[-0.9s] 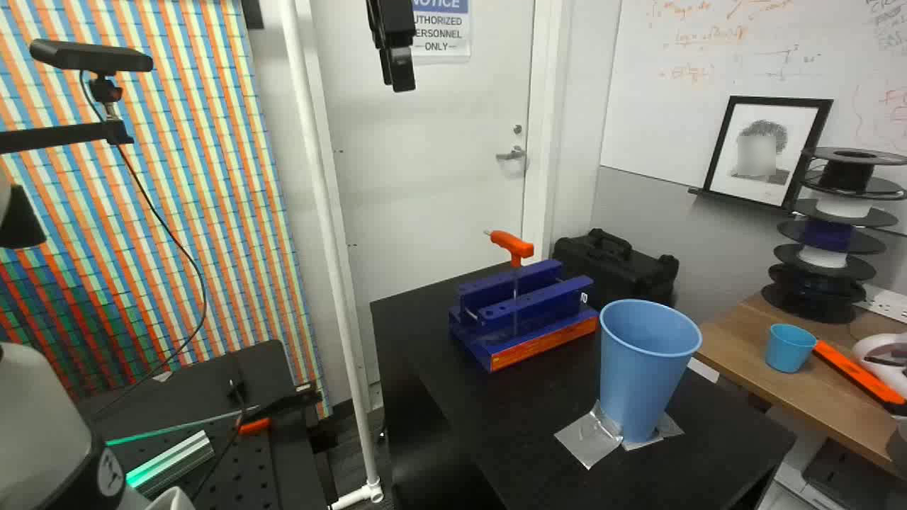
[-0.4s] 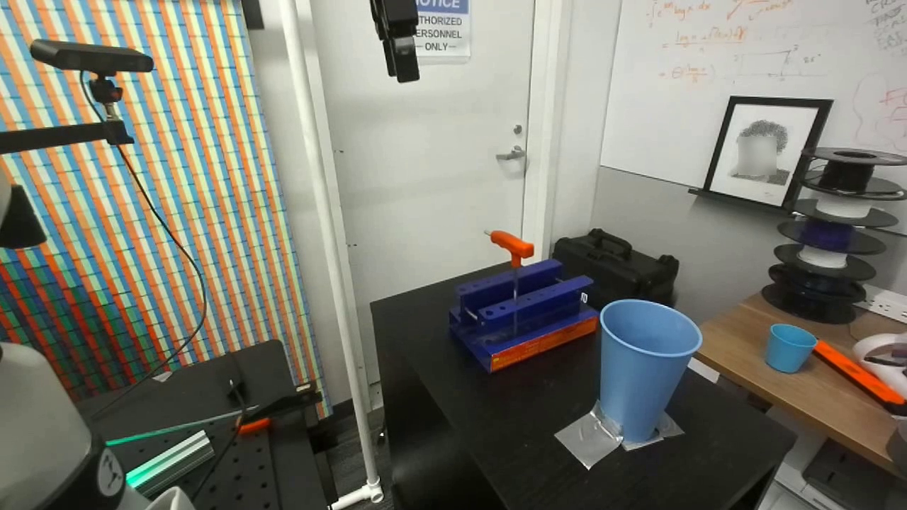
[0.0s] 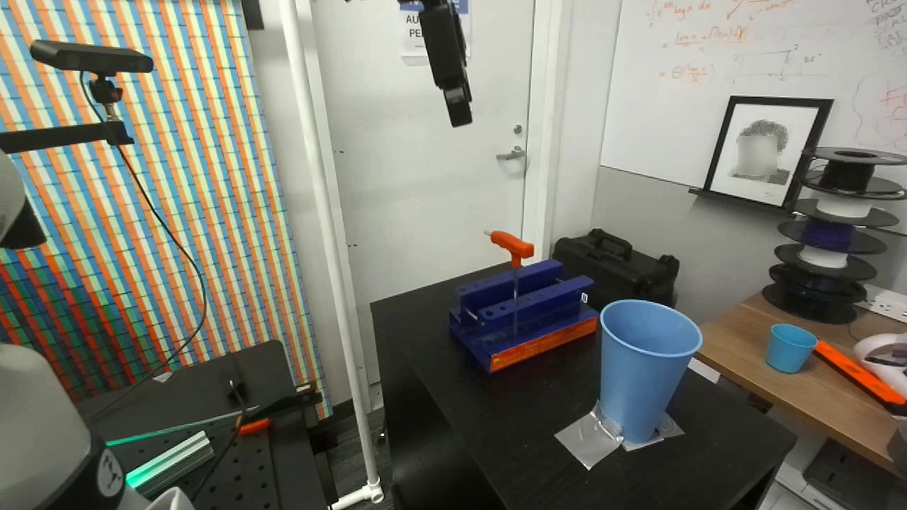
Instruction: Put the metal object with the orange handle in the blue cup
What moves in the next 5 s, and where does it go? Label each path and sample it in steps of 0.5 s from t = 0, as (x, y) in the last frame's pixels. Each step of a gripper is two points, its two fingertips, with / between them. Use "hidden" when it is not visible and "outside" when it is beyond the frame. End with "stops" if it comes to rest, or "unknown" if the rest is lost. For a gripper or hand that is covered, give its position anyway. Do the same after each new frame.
orange T-handle hex key: (514, 265) (514, 265) (514, 265) (514, 265) (510, 262) (492, 246) (481, 202) (518, 159) (604, 147) (643, 166) (628, 214)
blue and orange tool rack: (523, 315) (523, 315) (523, 315) (523, 314) (521, 310) (506, 306) (492, 309) stops
gripper: (463, 123)/(463, 105) (499, 223)/(510, 189) (511, 260)/(524, 223) (509, 273)/(517, 247) (515, 270)/(517, 263) (492, 252)/(493, 246) (477, 212)/(477, 206) (517, 144)/(517, 141) (623, 121)/(620, 118) (664, 173)/(660, 167) (617, 223)/(616, 215)

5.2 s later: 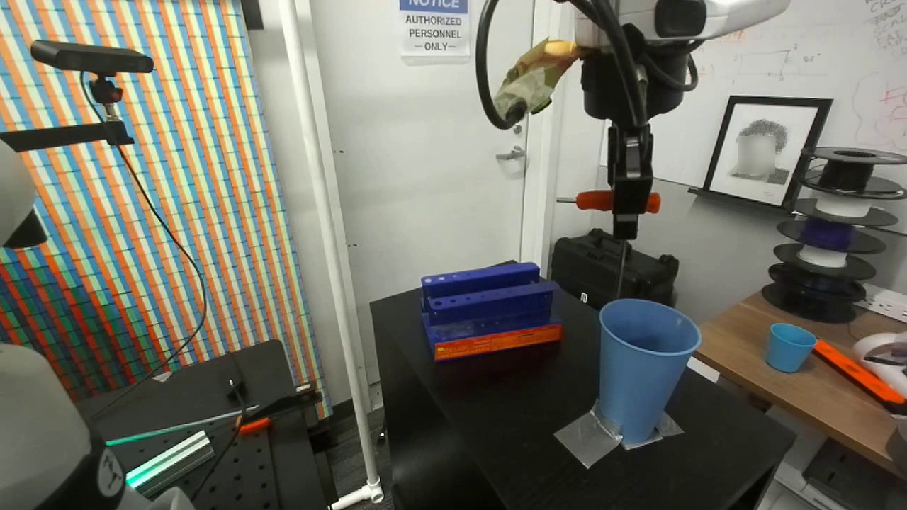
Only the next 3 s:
orange T-handle hex key: (622, 229) (651, 187) (624, 168) (611, 187) (621, 231) (600, 334) (604, 343)
gripper: (624, 240)/(623, 231) (659, 191)/(656, 183) (625, 177)/(623, 170) (617, 198)/(617, 190) (638, 208)/(638, 198) (635, 220)/(636, 186) (584, 193)/(589, 158)

